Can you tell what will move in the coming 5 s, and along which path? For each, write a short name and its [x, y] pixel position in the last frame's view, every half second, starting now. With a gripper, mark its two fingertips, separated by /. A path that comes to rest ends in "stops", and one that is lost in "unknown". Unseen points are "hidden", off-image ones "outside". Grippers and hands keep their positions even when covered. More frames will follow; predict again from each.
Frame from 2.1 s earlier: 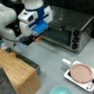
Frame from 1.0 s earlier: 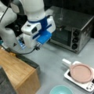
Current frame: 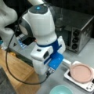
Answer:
robot gripper: [47, 73]/[55, 63] [50, 84]/[58, 73] [53, 92]/[61, 83] outside outside outside outside outside outside outside outside

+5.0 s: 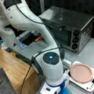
orange toy carrot: hidden [67, 91] [72, 83] [78, 76] [84, 73] [88, 70] [88, 71] [88, 71] [88, 71] [85, 71] [83, 71]
robot gripper: outside [61, 92]/[65, 89] [67, 86]/[70, 81] [72, 79]/[75, 74] [78, 76]/[81, 71] [83, 73]/[86, 68] [83, 74]/[86, 69] [83, 74]/[86, 69] [82, 74]/[86, 69] [78, 75]/[84, 67] [73, 75]/[82, 65]

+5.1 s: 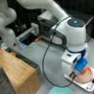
robot gripper: [73, 75]/[82, 65] [62, 71]/[70, 62] [49, 68]/[58, 58] [38, 50]/[47, 44] [24, 54]/[34, 47] [17, 53]/[27, 46] [19, 54]/[28, 46] [21, 56]/[30, 48] [23, 58]/[31, 50] [23, 59]/[32, 51] [24, 59]/[32, 51]

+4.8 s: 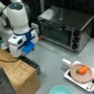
gray fabric drawer: [16, 65] [17, 64] [20, 62] [22, 60] [23, 59] [25, 58] stops
yellow toy bell pepper: hidden hidden [16, 53] [17, 53] [18, 52] [19, 51] stops
green toy cucumber: hidden hidden [27, 60] [28, 59] [29, 58] [31, 57] stops
robot gripper: [23, 59]/[32, 52] [24, 59]/[33, 51] [28, 56]/[36, 49] [30, 54]/[39, 47] [31, 53]/[40, 46] [32, 52]/[41, 45] [32, 52]/[41, 45] [29, 52]/[38, 45] [29, 50]/[38, 43] [37, 47]/[46, 39] [52, 47]/[60, 40]

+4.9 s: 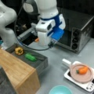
robot gripper: [49, 47]/[57, 39] [64, 50]/[70, 43] [73, 57]/[78, 49] [78, 63]/[82, 54] [80, 68]/[83, 59] [80, 73]/[83, 63] [79, 76]/[82, 66] [79, 76]/[82, 66] [79, 77]/[82, 67] [79, 78]/[82, 67] [79, 77]/[81, 68]

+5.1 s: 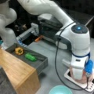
orange toy carrot: [82, 70] [82, 71] [82, 71] [81, 66] [80, 62] [78, 58] [75, 54] [72, 51] [66, 48] [59, 46] [52, 41]
robot gripper: [79, 77]/[81, 68] [79, 75]/[81, 69] [79, 75]/[81, 69] [79, 70]/[80, 64] [77, 65]/[79, 60] [76, 62]/[77, 56] [74, 57]/[75, 52] [72, 54]/[72, 48] [69, 51]/[64, 46] [63, 48]/[57, 44] [55, 43]/[49, 39]

